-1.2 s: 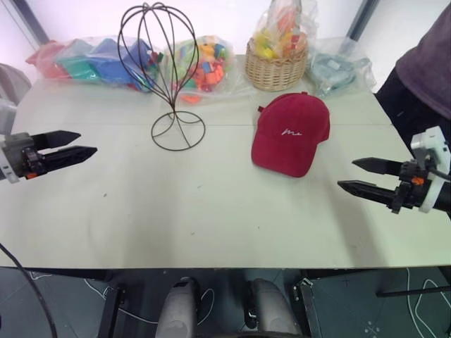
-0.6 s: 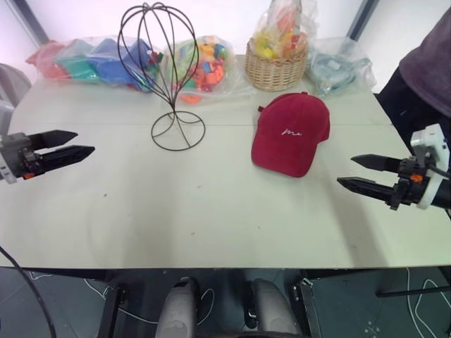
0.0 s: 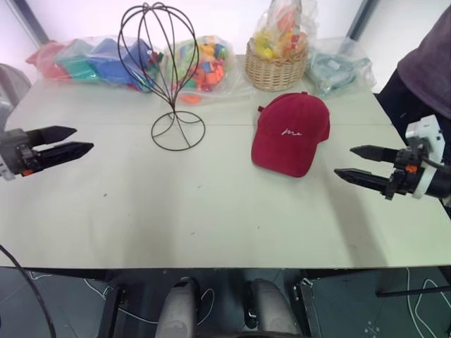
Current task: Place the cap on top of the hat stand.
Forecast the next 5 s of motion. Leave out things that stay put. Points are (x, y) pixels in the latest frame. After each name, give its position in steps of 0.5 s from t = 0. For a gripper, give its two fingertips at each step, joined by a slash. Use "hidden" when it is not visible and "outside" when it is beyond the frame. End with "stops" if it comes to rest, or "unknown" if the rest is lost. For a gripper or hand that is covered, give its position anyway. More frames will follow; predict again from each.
red baseball cap: (290, 134) (290, 134) (290, 134) (284, 130) (275, 121) (283, 70) (302, 4) hidden hidden (143, 17) (150, 46)
left gripper: (77, 130)/(94, 144) (122, 114)/(131, 136) (133, 115)/(141, 138) (133, 118)/(142, 140) (131, 116)/(141, 137) (110, 104)/(122, 124) (72, 86)/(87, 106) (53, 83)/(70, 102) (36, 78)/(54, 97) (33, 73)/(52, 92) (34, 71)/(53, 90)
right gripper: (350, 149)/(334, 170) (320, 147)/(305, 181) (303, 151)/(296, 180) (286, 148)/(282, 171) (276, 147)/(275, 159) (284, 99)/(282, 105) (272, 25)/(269, 32) (199, 20)/(198, 27) (143, 21)/(142, 28) (154, 58)/(154, 63) (164, 94)/(163, 99)

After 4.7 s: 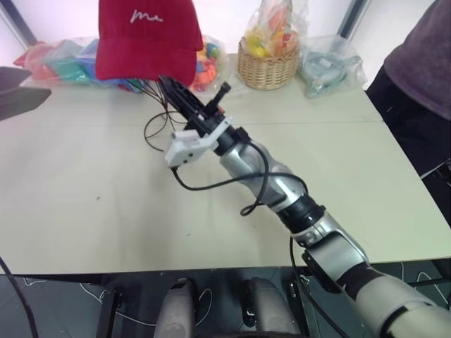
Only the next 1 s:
red baseball cap: (148, 27) (151, 59) (150, 64)
right gripper: (160, 75)/(159, 80) (166, 106)/(166, 111) (169, 95)/(163, 126)

